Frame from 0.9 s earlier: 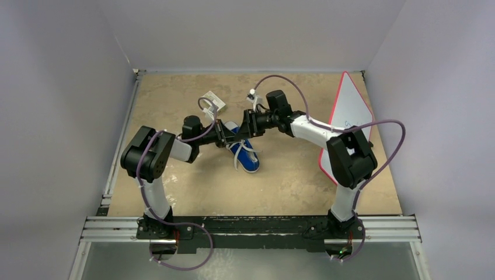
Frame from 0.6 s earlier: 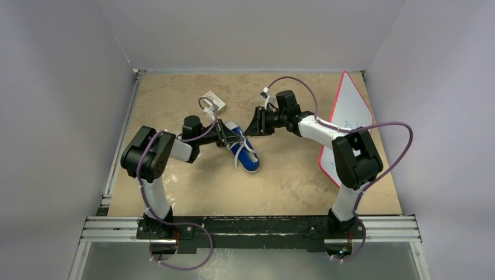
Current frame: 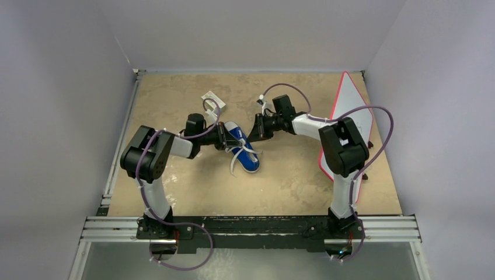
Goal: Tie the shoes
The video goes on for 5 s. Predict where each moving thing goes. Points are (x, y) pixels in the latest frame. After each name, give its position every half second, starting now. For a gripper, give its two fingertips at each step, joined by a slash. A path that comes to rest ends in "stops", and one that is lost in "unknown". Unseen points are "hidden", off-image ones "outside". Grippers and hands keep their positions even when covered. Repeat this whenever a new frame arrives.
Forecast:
robot's left gripper: (242, 144)/(242, 144) (243, 141)/(243, 140) (242, 141)/(243, 141) (244, 140)/(244, 140) (242, 145)/(243, 144) (229, 148)/(235, 146) (231, 153)/(231, 153) (231, 165)/(231, 165) (228, 167)/(229, 167) stops
robot's right gripper: (247, 141)/(247, 141) (244, 140)/(245, 140) (243, 140)/(244, 140) (241, 140)/(243, 140) (243, 142)/(243, 142) (243, 143)/(243, 143) (247, 140)/(247, 140) (253, 133)/(253, 133) (260, 132)/(260, 132) stops

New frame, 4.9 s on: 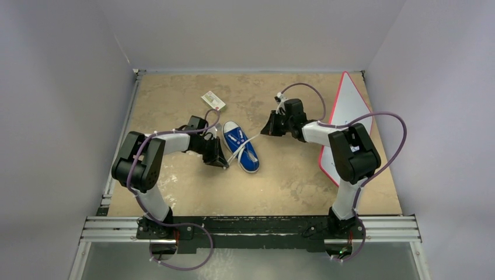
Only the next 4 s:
robot's left gripper: (227, 166)/(227, 166) (213, 163)/(223, 161) (222, 151)/(230, 149) (231, 151)/(234, 150) (230, 156)/(231, 156) (218, 144)/(227, 144) (179, 63)/(194, 63) (136, 48)/(158, 45) unknown
robot's right gripper: (263, 131)/(263, 131) (260, 124)/(272, 122) (262, 119)/(277, 113) (261, 128)/(273, 122) (262, 125)/(276, 119) (271, 104)/(289, 99) (304, 69)/(331, 65) (351, 61)/(386, 59) unknown

